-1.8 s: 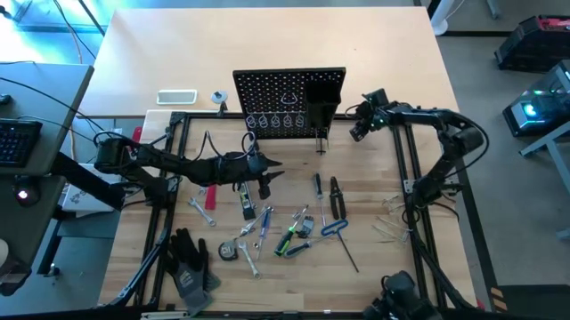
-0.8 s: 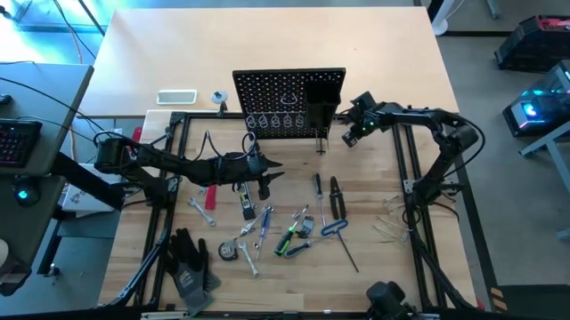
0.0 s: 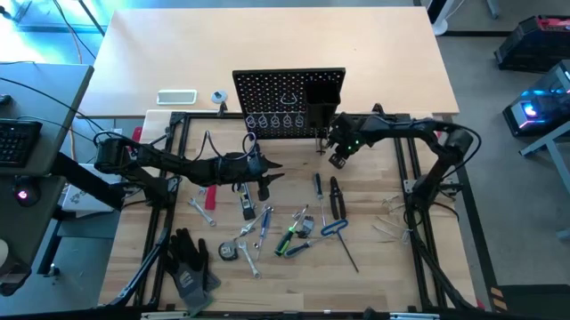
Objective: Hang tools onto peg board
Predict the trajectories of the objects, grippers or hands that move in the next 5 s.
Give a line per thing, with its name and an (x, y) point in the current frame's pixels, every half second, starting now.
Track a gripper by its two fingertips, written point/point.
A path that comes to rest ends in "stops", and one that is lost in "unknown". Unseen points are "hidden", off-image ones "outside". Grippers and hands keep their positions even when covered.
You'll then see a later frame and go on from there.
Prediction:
robot's right gripper: (338, 159)/(339, 159) (335, 166)/(337, 163) (336, 165)/(336, 165) (333, 170)/(333, 170) (329, 176)/(330, 173) (327, 175)/(329, 169) (328, 176)/(332, 170) stops

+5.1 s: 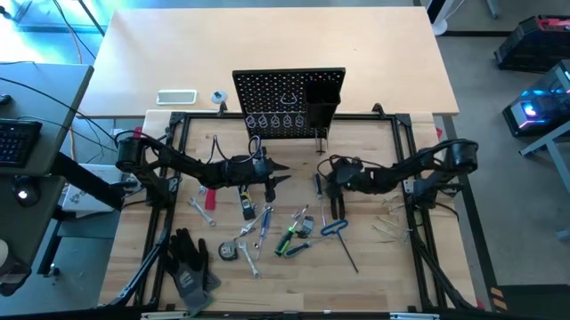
robot's left gripper: (290, 169)/(291, 176) (290, 169)/(291, 175) (290, 169)/(291, 176) (289, 169)/(291, 176) (289, 169)/(291, 176) (288, 170)/(290, 177) (287, 171)/(289, 178) (283, 177)/(284, 183) (272, 175)/(273, 181) (264, 195)/(264, 204) (272, 202)/(271, 212)
robot's right gripper: (326, 178)/(334, 170) (330, 176)/(333, 173) (327, 179)/(330, 175) (324, 176)/(326, 172) (321, 168)/(322, 163) (331, 130)/(333, 123) (318, 97)/(321, 90) (317, 92)/(322, 81) (316, 94)/(322, 82) (317, 114)/(320, 102) (317, 129)/(320, 116)

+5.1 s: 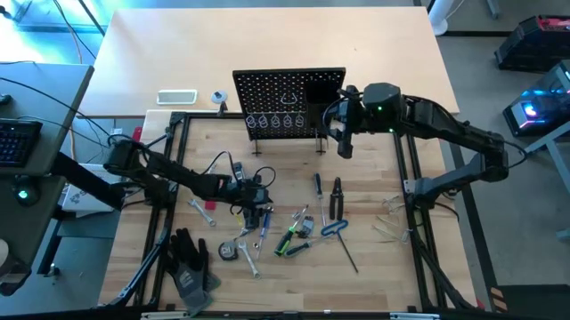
robot's left gripper: (273, 203)/(273, 212) (274, 204)/(274, 211) (274, 206)/(274, 208) (276, 199)/(276, 202) (280, 168)/(280, 171) (288, 108)/(289, 112) (311, 84)/(312, 88) (312, 82)/(313, 87) (312, 82)/(314, 89) (292, 113)/(293, 121) (273, 177)/(272, 185)
robot's right gripper: (318, 129)/(320, 116) (318, 130)/(320, 117) (321, 133)/(324, 121) (336, 152)/(338, 140) (327, 201)/(328, 190) stops

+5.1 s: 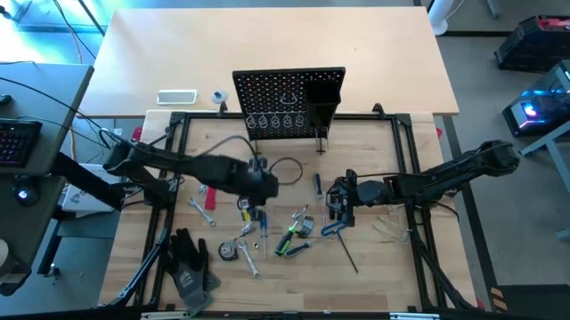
robot's left gripper: (269, 188)/(269, 195) (257, 204)/(256, 211) (256, 199)/(257, 209) (254, 202)/(255, 211) (255, 204)/(255, 206) (261, 201)/(261, 203) (276, 195)/(276, 198) (295, 182)/(294, 186) (314, 150)/(313, 154) (318, 95)/(319, 99) (321, 91)/(323, 99)

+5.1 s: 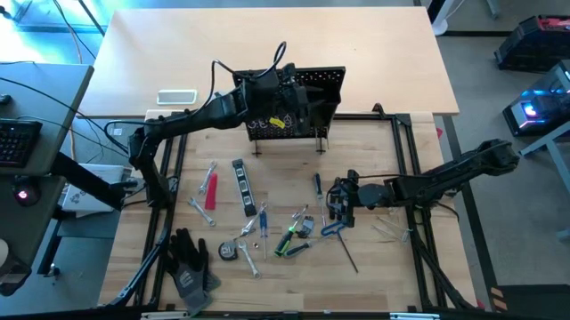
robot's left gripper: (321, 90)/(323, 98) (318, 94)/(320, 104) (292, 156)/(291, 165) (276, 205)/(275, 214) (266, 224)/(266, 232) (258, 239)/(258, 247) (255, 240)/(256, 251) (257, 237)/(258, 248) (260, 243)/(260, 246) (262, 244)/(262, 247) (267, 211)/(267, 214)

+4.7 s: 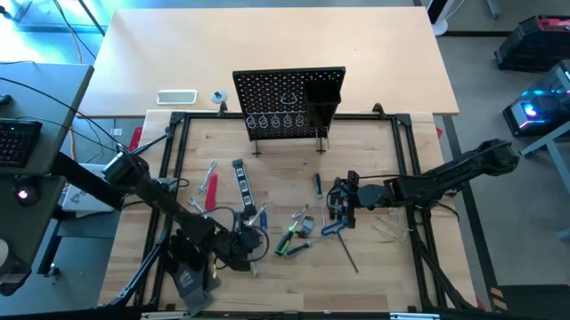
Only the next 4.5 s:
robot's left gripper: (262, 237)/(262, 240) (274, 170)/(275, 173) (294, 100)/(296, 103) (316, 88)/(317, 92) (315, 86)/(316, 91) (314, 84)/(317, 94) (314, 83)/(317, 96) (306, 116)/(307, 129) (298, 167)/(298, 180) (291, 200)/(291, 214)
robot's right gripper: (326, 205)/(328, 194) (326, 205)/(328, 194) (326, 205)/(328, 194) (326, 204)/(327, 194) (326, 204)/(327, 193) (326, 204)/(327, 193) (327, 214)/(327, 203) (339, 250)/(335, 239) (334, 288)/(328, 276) (343, 312)/(333, 301)

